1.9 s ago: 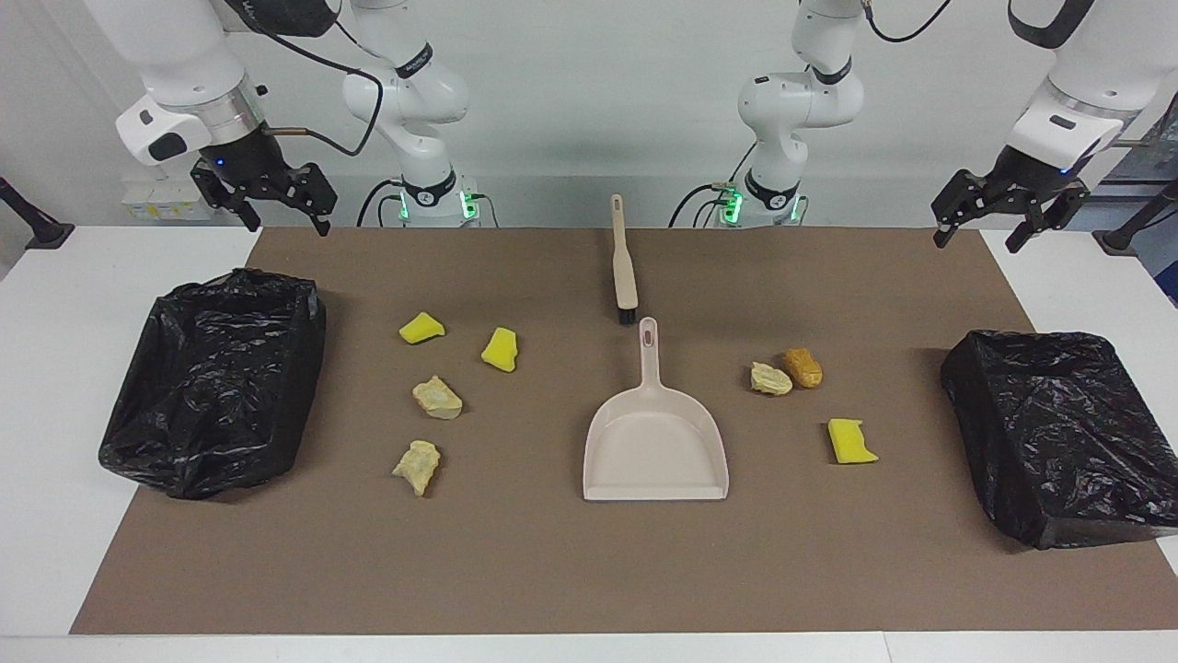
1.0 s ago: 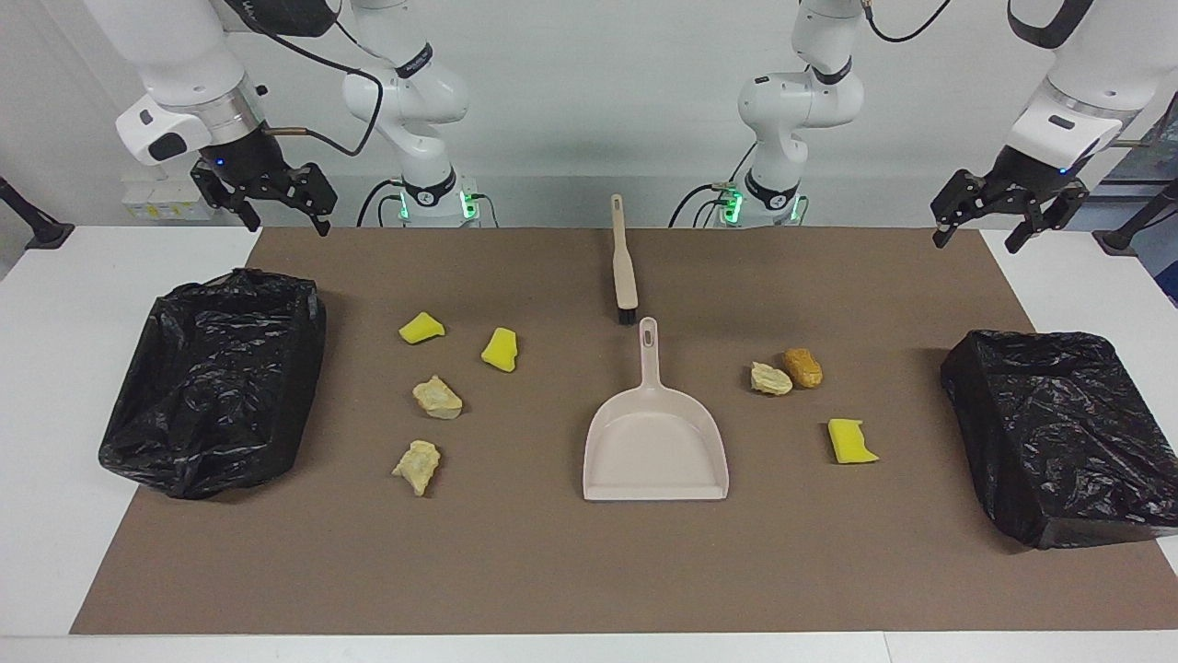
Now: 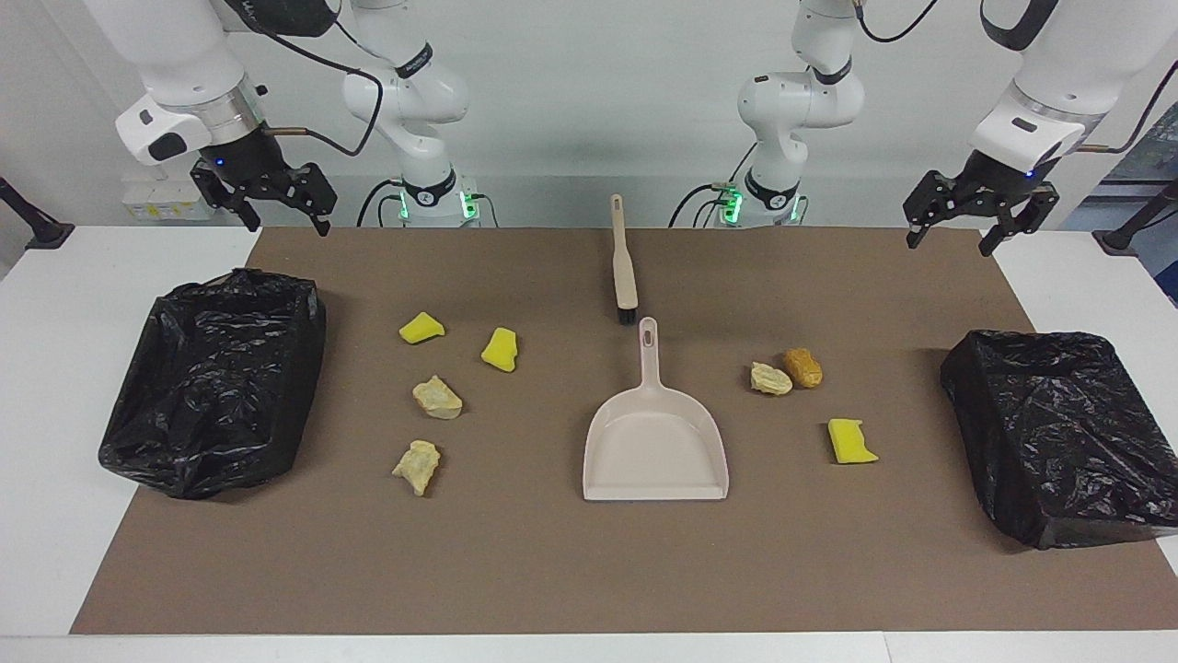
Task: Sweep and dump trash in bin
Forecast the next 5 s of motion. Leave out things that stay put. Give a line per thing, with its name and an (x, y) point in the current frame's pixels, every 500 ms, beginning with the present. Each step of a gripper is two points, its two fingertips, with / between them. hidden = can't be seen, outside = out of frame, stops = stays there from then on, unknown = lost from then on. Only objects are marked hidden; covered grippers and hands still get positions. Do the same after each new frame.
beige dustpan: (653, 436) (653, 436) (653, 436) (653, 436) (653, 436) (653, 436) (653, 436) (652, 439) (635, 443) (611, 439) (597, 420)
beige hand brush: (624, 265) (624, 265) (624, 265) (624, 265) (624, 265) hidden (624, 265) hidden hidden (845, 351) (898, 384)
robot's left gripper: (902, 245)/(969, 252) (833, 239)/(898, 246) (725, 233)/(781, 241) (650, 227)/(699, 232) (605, 221)/(649, 226) (599, 226)/(641, 229) (604, 233)/(635, 234) (626, 231)/(638, 231) (704, 262)/(717, 261) (832, 303)/(846, 302) (892, 351)/(907, 350)
robot's right gripper: (258, 227)/(322, 231) (256, 225)/(320, 229) (322, 280)/(383, 278) (438, 350)/(496, 353) (540, 363)/(593, 372) (590, 366)/(641, 378) (622, 360)/(671, 364) (634, 370)/(653, 370) (605, 378)/(622, 376) (551, 381)/(565, 371) (527, 387)/(534, 372)

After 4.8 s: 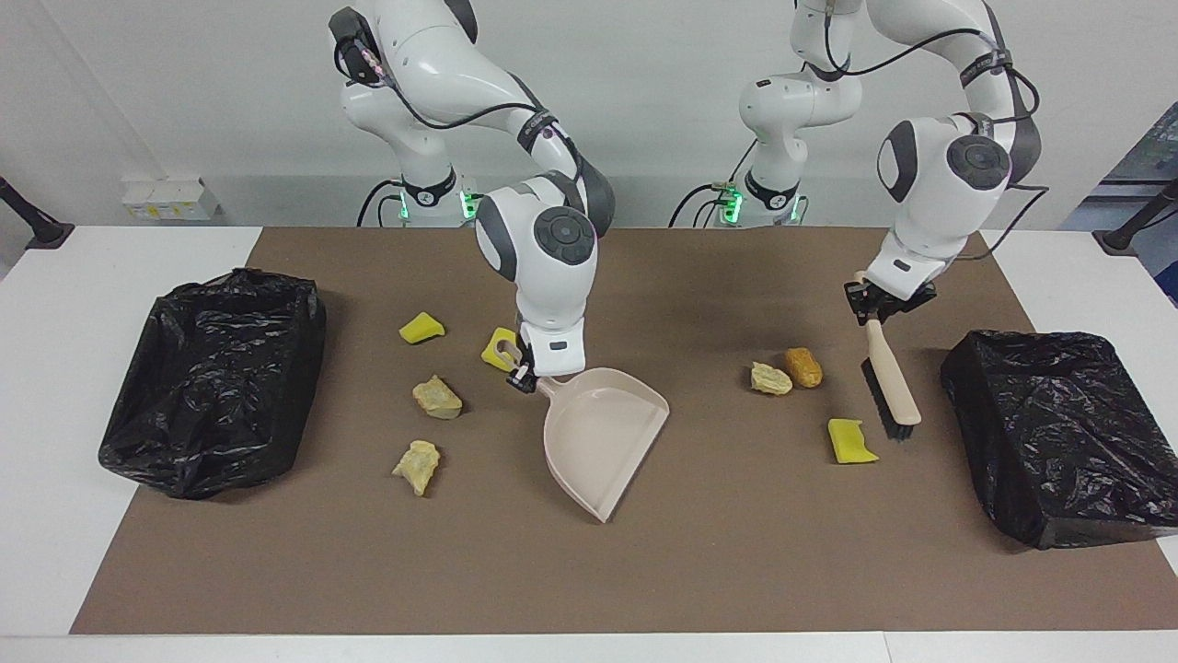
beige dustpan: (598, 431) (596, 406) (595, 393) (595, 392) (595, 391) (604, 383) stops
beige hand brush: (887, 370) (913, 401) (856, 393) (799, 387) (818, 349) (812, 341) (788, 351) (727, 361) (652, 345) (667, 356) (753, 397)
large yellow sponge piece: (850, 440) (850, 440) (836, 438) (774, 431) (759, 431) (758, 431) (758, 431) (734, 440) (705, 448) stops
orange-brown nugget: (803, 367) (803, 367) (803, 367) (785, 359) (784, 356) (783, 357) (765, 369) (704, 379) (625, 373) (608, 369) (609, 370)
pale beige scrap: (769, 378) (769, 378) (769, 378) (755, 378) (746, 379) (745, 379) (735, 383) (680, 383) (605, 377) (587, 374) (587, 376)
robot's left gripper: (871, 329)/(885, 328) (882, 354)/(896, 353) (834, 347)/(848, 346) (771, 338)/(785, 337) (786, 304)/(799, 300) (778, 294)/(788, 287) (754, 318)/(765, 313) (712, 322)/(725, 322) (638, 301)/(650, 303) (668, 306)/(682, 308) (762, 351)/(776, 355)
robot's right gripper: (528, 389)/(537, 376) (526, 379)/(531, 364) (525, 374)/(529, 359) (524, 373)/(528, 359) (524, 373)/(528, 358) (531, 370)/(534, 355) stops

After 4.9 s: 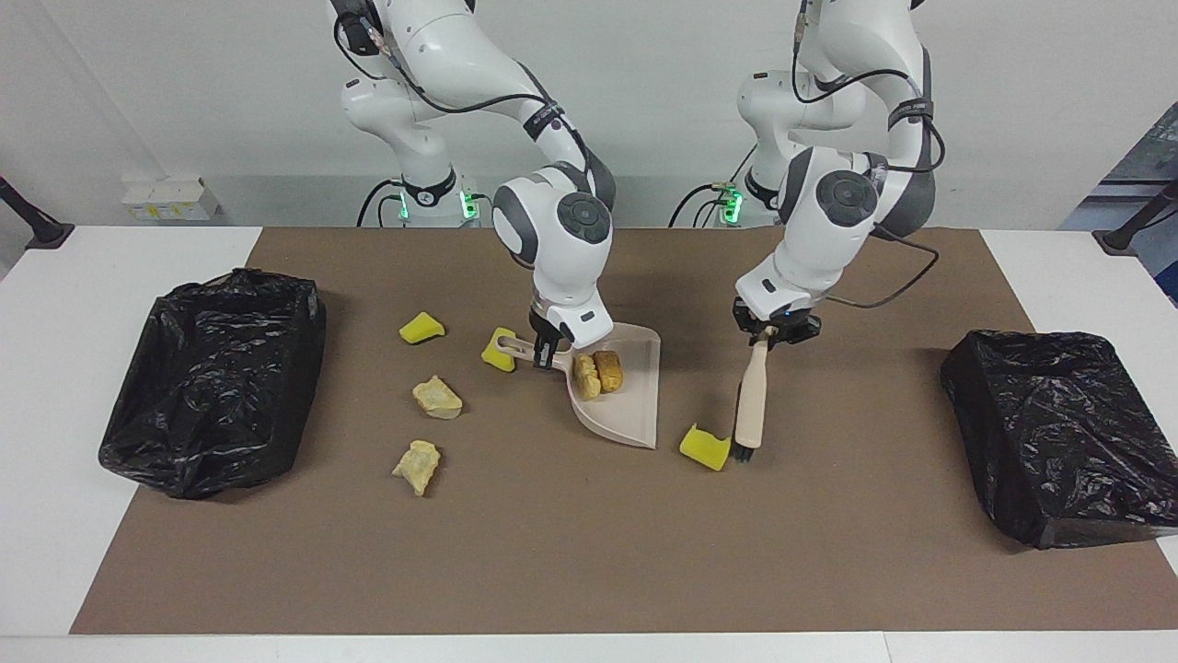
beige dustpan: (609, 379) (609, 379) (609, 379) (597, 386) (587, 392) (561, 392) (398, 387) (333, 381) (210, 351) (156, 335) (167, 337)
beige hand brush: (751, 392) (765, 427) (748, 424) (654, 374) (681, 360) (698, 346) (644, 277) (625, 256) stops
large yellow sponge piece: (705, 448) (705, 448) (703, 448) (605, 418) (576, 418) (550, 418) (384, 418) (319, 415) (218, 391) (223, 381) (245, 379)
orange-brown nugget: (609, 370) (609, 370) (609, 370) (597, 377) (585, 383) (560, 382) (405, 374) (343, 369) (262, 344) (261, 330) (276, 328)
pale beige scrap: (587, 376) (587, 376) (587, 376) (573, 383) (563, 385) (536, 383) (377, 379) (313, 375) (229, 349) (244, 355) (267, 363)
robot's left gripper: (751, 343)/(766, 347) (766, 381)/(779, 385) (710, 350)/(723, 355) (667, 322)/(680, 326) (693, 298)/(707, 299) (660, 270)/(673, 271) (616, 224)/(627, 224) (613, 226)/(624, 225) (608, 229)/(634, 228) (605, 229)/(648, 227) (668, 264)/(717, 264)
robot's right gripper: (538, 369)/(541, 355) (538, 370)/(541, 356) (537, 371)/(540, 356) (519, 378)/(523, 363) (490, 381)/(495, 366) (397, 377)/(402, 361) (259, 378)/(267, 361) (130, 348)/(139, 331) (59, 318)/(69, 301) (58, 318)/(65, 300) (32, 299)/(41, 282)

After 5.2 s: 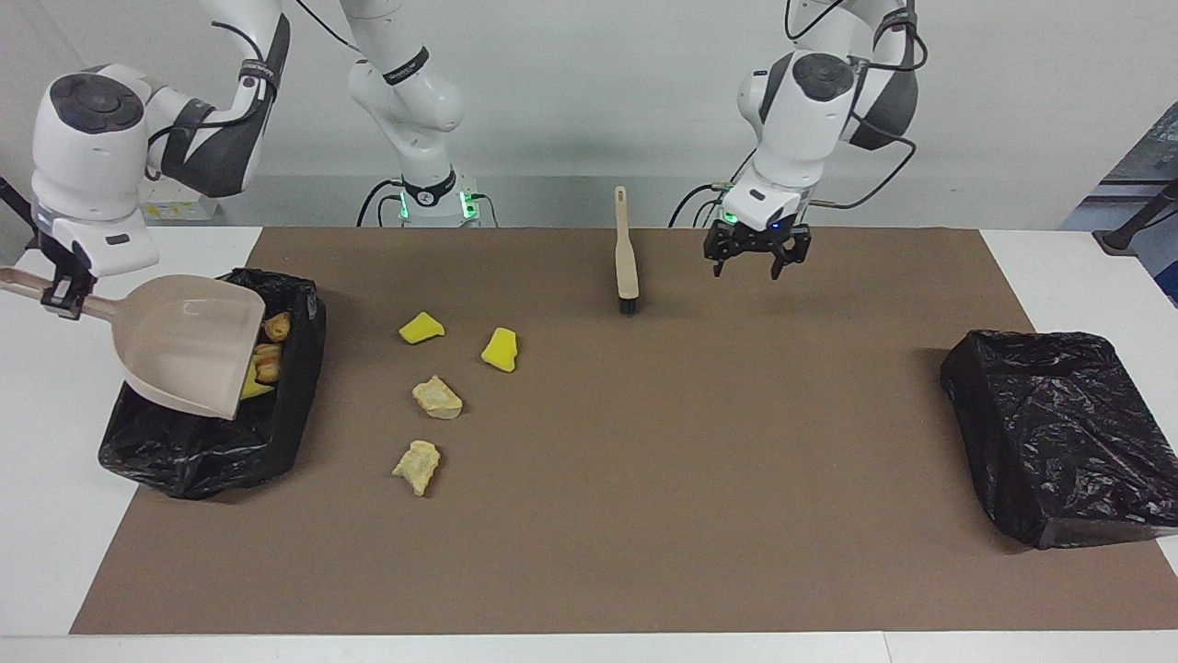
beige dustpan: (180, 341) (265, 361) (426, 402) (532, 426) (599, 436) (626, 430) stops
robot's left gripper: (717, 274)/(770, 276) (801, 258)/(863, 263) (850, 238)/(916, 244) (848, 241)/(915, 249) (849, 240)/(916, 248) (850, 237)/(917, 245) (850, 237)/(917, 245) (850, 237)/(917, 245) (841, 252)/(908, 261) (751, 300)/(814, 312) (644, 337)/(698, 349)
robot's right gripper: (69, 315)/(78, 298) (223, 347)/(234, 332) (368, 357)/(382, 345) (486, 359)/(503, 352) (578, 366)/(595, 364) (619, 358)/(636, 358) (600, 329)/(642, 330) (582, 263)/(631, 263) (592, 227)/(635, 225) (596, 220)/(631, 220) (608, 218)/(622, 218)

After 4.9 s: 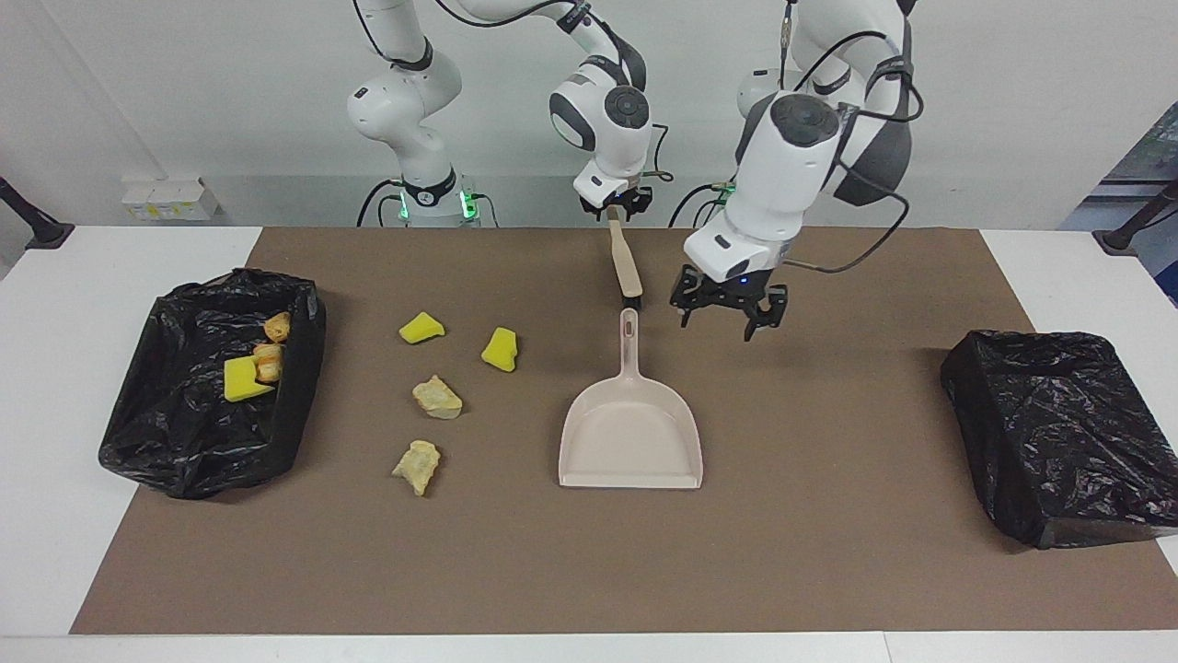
beige dustpan: (630, 427) (630, 427) (630, 427) (631, 409) (635, 374) (620, 351) (611, 342) (610, 343) (611, 346) (617, 356) (616, 379)
beige hand brush: (624, 256) (607, 259) (578, 266) (498, 284) (382, 313) (380, 310) (411, 317) (469, 335) (526, 345) (550, 339) (448, 363)
small yellow sponge piece: (421, 328) (421, 328) (421, 328) (421, 328) (421, 328) (421, 328) (443, 331) (495, 343) (554, 355) (603, 361) (600, 383)
small yellow sponge piece: (499, 348) (499, 348) (499, 348) (499, 348) (499, 348) (499, 348) (499, 348) (520, 357) (564, 376) (600, 394) (602, 414)
pale beige scrap: (436, 396) (436, 396) (436, 396) (436, 396) (436, 396) (436, 396) (437, 398) (446, 408) (456, 420) stops
robot's left gripper: (655, 334)/(711, 346) (618, 344)/(667, 354) (611, 346)/(654, 356) (633, 351)/(650, 356) (681, 313)/(695, 323) (679, 299)/(687, 312) (677, 307)/(683, 321) (678, 308)/(684, 322) (676, 313)/(681, 326) (687, 325)/(693, 339) (678, 336)/(687, 349)
robot's right gripper: (605, 218)/(624, 218) (609, 221)/(620, 221) (560, 222)/(572, 223) (473, 234)/(486, 234) (383, 258)/(397, 259) (387, 248)/(400, 250) (417, 266)/(429, 268) (479, 288)/(491, 290) (551, 290)/(564, 291) (541, 279)/(554, 277) (444, 301)/(458, 301)

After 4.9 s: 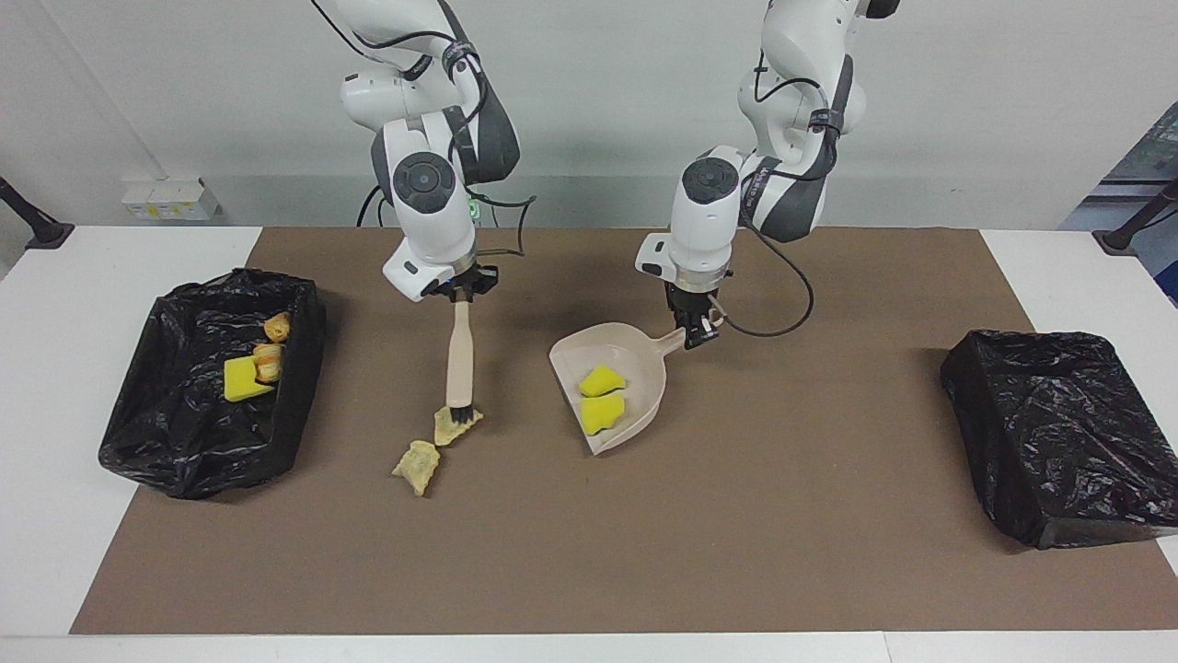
beige hand brush: (460, 357) (373, 395) (386, 412) (424, 408) (497, 393) (548, 367) (485, 392) (492, 427) (552, 396) (584, 376) (577, 368)
small yellow sponge piece: (600, 381) (596, 392) (597, 393) (599, 387) (610, 380) (637, 376) (642, 380) (654, 391) (649, 385) stops
small yellow sponge piece: (602, 413) (606, 425) (607, 426) (610, 420) (615, 415) (630, 417) (633, 423) (648, 432) (649, 417) stops
pale beige scrap: (456, 420) (456, 420) (457, 419) (471, 417) (530, 404) (609, 376) (612, 380) (623, 390) (618, 380) (614, 373) (610, 373)
pale beige scrap: (418, 466) (418, 466) (422, 466) (451, 465) (512, 459) (545, 455) (545, 455) (553, 451) (598, 433) (619, 422) (613, 419)
robot's left gripper: (681, 335)/(689, 348) (671, 336)/(682, 349) (670, 335)/(681, 347) (672, 329)/(683, 342) (676, 329)/(686, 341) (678, 330)/(688, 342) (682, 333)/(692, 345) (695, 343)/(706, 356) (695, 344)/(704, 357) (700, 348)/(707, 362) (747, 361)/(751, 377)
robot's right gripper: (459, 297)/(474, 297) (363, 334)/(378, 334) (372, 357)/(387, 356) (447, 354)/(461, 354) (510, 338)/(523, 335) (521, 313)/(534, 308) (440, 339)/(454, 335) (453, 377)/(466, 373) (527, 343)/(539, 338) (536, 317)/(549, 311) (467, 334)/(482, 331)

